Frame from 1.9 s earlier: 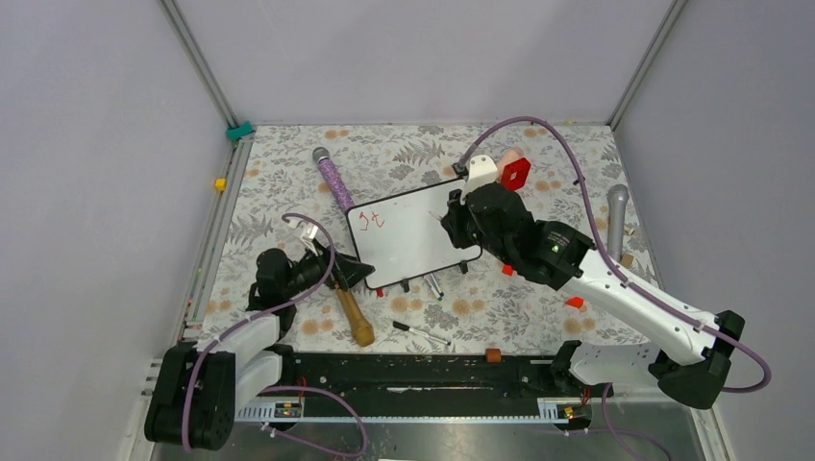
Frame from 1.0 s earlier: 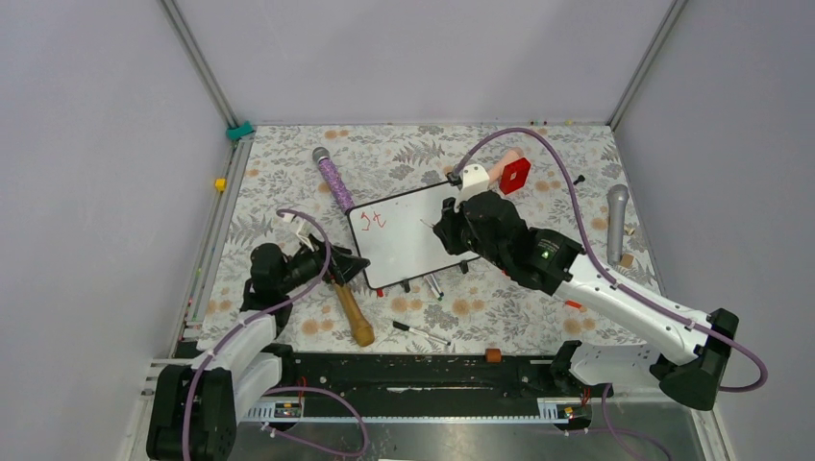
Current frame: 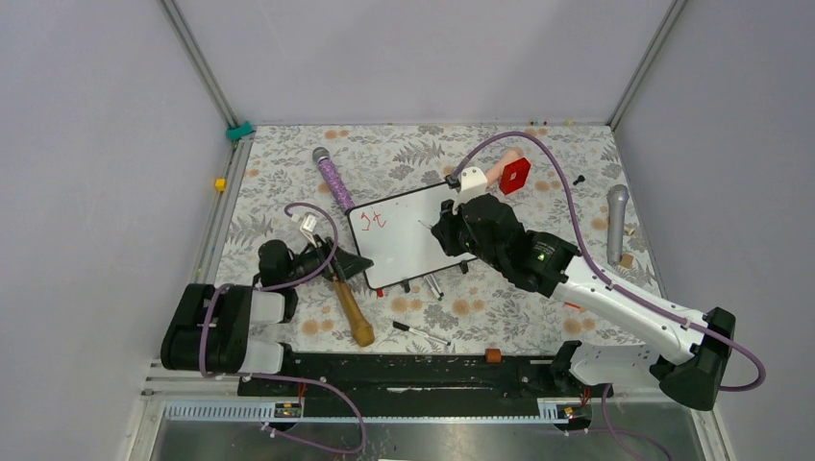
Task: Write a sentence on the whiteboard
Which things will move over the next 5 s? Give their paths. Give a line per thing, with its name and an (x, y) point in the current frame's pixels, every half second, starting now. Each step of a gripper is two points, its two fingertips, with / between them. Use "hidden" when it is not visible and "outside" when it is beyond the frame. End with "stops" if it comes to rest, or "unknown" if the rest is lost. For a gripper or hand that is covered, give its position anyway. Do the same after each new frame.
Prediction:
red-ink marker pen: (433, 229) (428, 231) (422, 233) (420, 233) (420, 233) (418, 233) (415, 232) hidden hidden hidden hidden
robot's right gripper: (434, 228)/(437, 227) (425, 232)/(427, 231) (420, 232)/(422, 232) (419, 232)/(421, 231) (419, 232)/(421, 232) (414, 233)/(416, 232) (413, 233)/(415, 232) (408, 233)/(410, 232) (402, 224)/(404, 224) stops

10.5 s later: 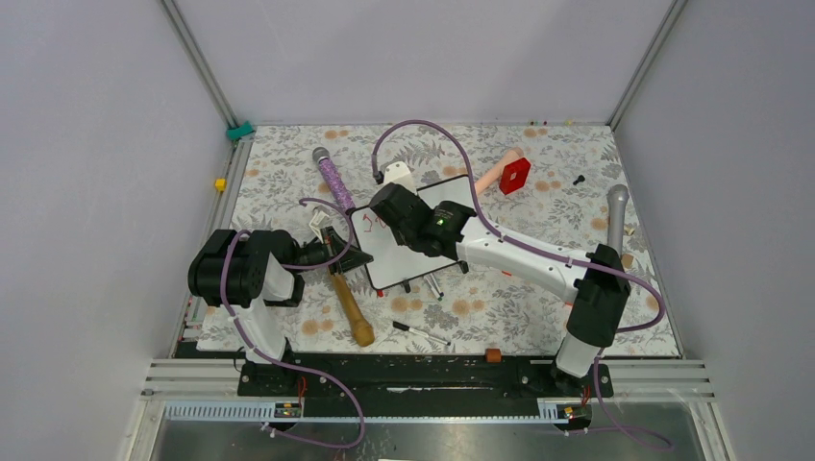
robot's right gripper: (405, 223)/(407, 222) (408, 213)/(410, 212) (410, 213)/(412, 212) (408, 212)/(410, 211) (410, 219)/(412, 218) (412, 230)/(414, 229) (412, 228)/(414, 227) (411, 216)/(413, 215) (410, 214)/(412, 213) stops

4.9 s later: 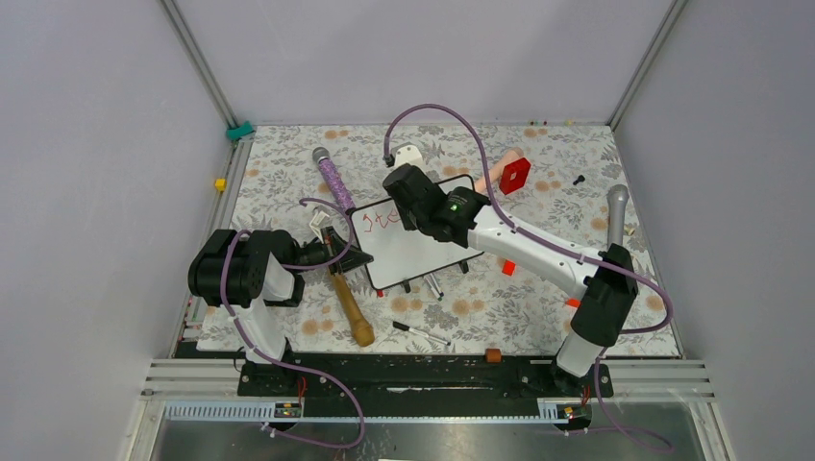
robot's right gripper: (410, 209)/(413, 208) (414, 207)/(416, 206) (414, 214)/(416, 213) (413, 219)/(415, 218) (423, 212)/(425, 211) (423, 152)/(426, 152) (440, 182)/(443, 182) (440, 204)/(443, 204) (438, 215)/(440, 214) (433, 214)/(435, 213) (435, 208)/(437, 207)

